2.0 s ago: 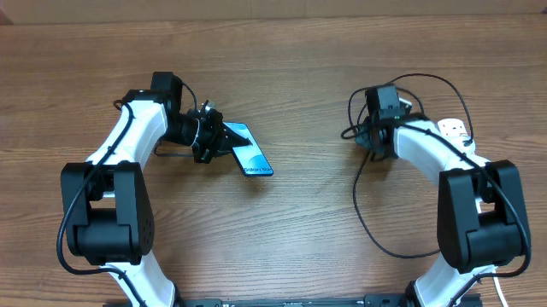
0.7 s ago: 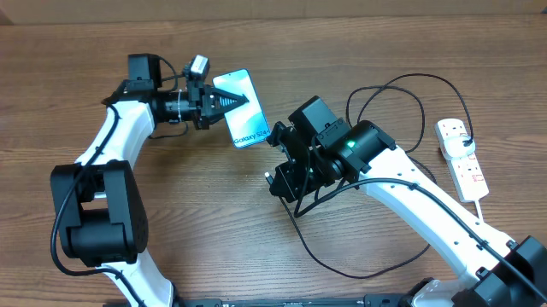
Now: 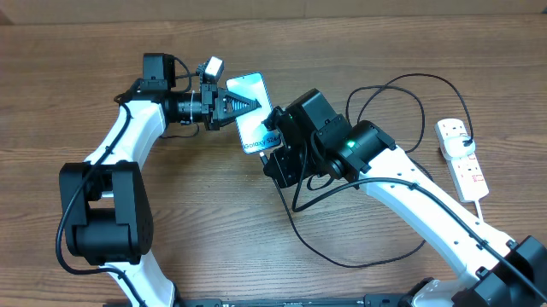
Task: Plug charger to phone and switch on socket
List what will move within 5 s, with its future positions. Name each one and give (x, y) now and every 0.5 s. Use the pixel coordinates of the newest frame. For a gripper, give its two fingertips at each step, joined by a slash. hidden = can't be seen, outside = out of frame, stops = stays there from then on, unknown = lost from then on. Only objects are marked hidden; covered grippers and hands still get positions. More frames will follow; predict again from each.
blue-screen Galaxy phone: (254, 113) (254, 113) (248, 111) (242, 108) stops
black charger cable plug: (264, 159) (265, 157) (263, 155) (262, 152) (261, 152) (259, 152) stops
robot's left gripper: (254, 106)/(254, 106) (254, 106)/(254, 106) (247, 103)/(247, 103) (242, 102)/(242, 102) stops
robot's right gripper: (269, 171)/(269, 171) (269, 168)/(269, 168) (269, 169)/(269, 169) (266, 164)/(266, 164) (265, 164)/(265, 164) (264, 163)/(264, 163) stops

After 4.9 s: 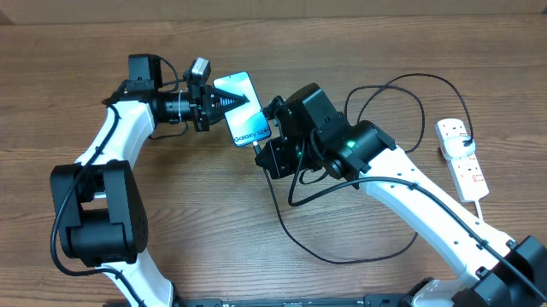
blue-screen Galaxy phone: (243, 109) (243, 109) (243, 109) (244, 109) (253, 113) (253, 115) (249, 112) (244, 108) (249, 113) (254, 118) (261, 123)
black charger cable plug: (257, 148) (257, 148) (257, 148) (258, 149) (266, 153) (267, 153) (264, 152) (261, 149) (263, 154) (266, 159) (267, 166)
robot's left gripper: (243, 102)/(243, 102) (243, 102)/(243, 102) (243, 103)/(243, 103) (245, 103)/(245, 103) (252, 106)/(252, 106) (253, 110)/(253, 110) (253, 110)/(253, 110) (249, 106)/(249, 106) (249, 111)/(249, 111) (258, 122)/(258, 122) (265, 126)/(265, 126)
robot's right gripper: (261, 161)/(261, 161) (261, 161)/(261, 161) (260, 159)/(260, 159) (261, 159)/(261, 159) (255, 164)/(271, 159) (266, 170)/(295, 163) (268, 168)/(277, 166) (263, 159)/(263, 159) (261, 155)/(261, 155) (262, 159)/(281, 154) (293, 156)/(338, 144)

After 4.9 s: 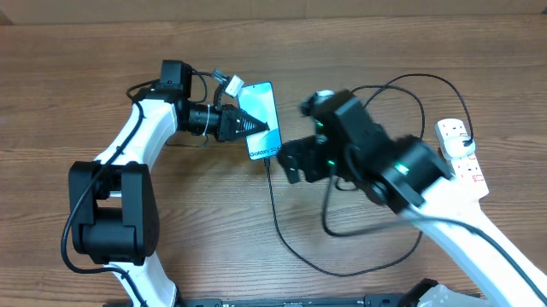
blue-screen Galaxy phone: (260, 120) (263, 134) (265, 163) (263, 172) (260, 168) (260, 165) stops
black charger cable plug: (267, 163) (267, 177) (265, 202) (262, 209) (260, 205) (261, 201) (262, 198) stops
robot's left gripper: (263, 125)/(263, 125) (266, 138)/(266, 138) (269, 169)/(269, 169) (263, 177)/(264, 177) (257, 174)/(265, 171) (249, 165)/(263, 162) (240, 160)/(259, 158) (193, 129)/(232, 128) (104, 131)/(168, 127) (97, 192)/(153, 172) (101, 187)/(155, 166)
robot's right gripper: (281, 156)/(323, 144) (311, 148)/(360, 142) (323, 160)/(373, 155) (323, 160)/(373, 154) (321, 159)/(370, 154) (318, 159)/(368, 154) (305, 134)/(351, 142) (335, 156)/(344, 160) (425, 174)/(425, 174) (491, 153)/(491, 153) (482, 160)/(482, 160)

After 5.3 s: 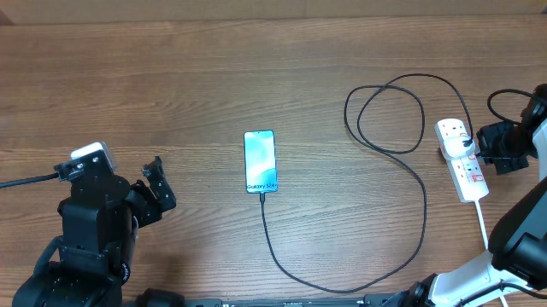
robot's right gripper: (479, 157)/(479, 157) (477, 156)/(477, 156) (474, 157)/(474, 157) (473, 157)/(473, 157) (469, 160)/(469, 160) (476, 158)/(476, 158) (484, 166)/(514, 211) (475, 190)/(507, 236) (442, 160)/(478, 183) (423, 164)/(456, 173) (404, 169)/(439, 173)

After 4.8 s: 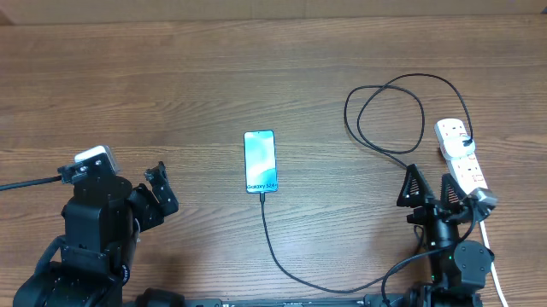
robot's left gripper: (106, 193)/(159, 172) (106, 193)/(159, 172) (106, 193)/(159, 172) (106, 193)/(159, 172) (110, 198)/(164, 179) (119, 207)/(167, 188) (141, 198)/(179, 184) (132, 178)/(174, 168) (142, 183)/(185, 177) stops
robot's right gripper: (412, 167)/(444, 176) (401, 170)/(439, 172) stops

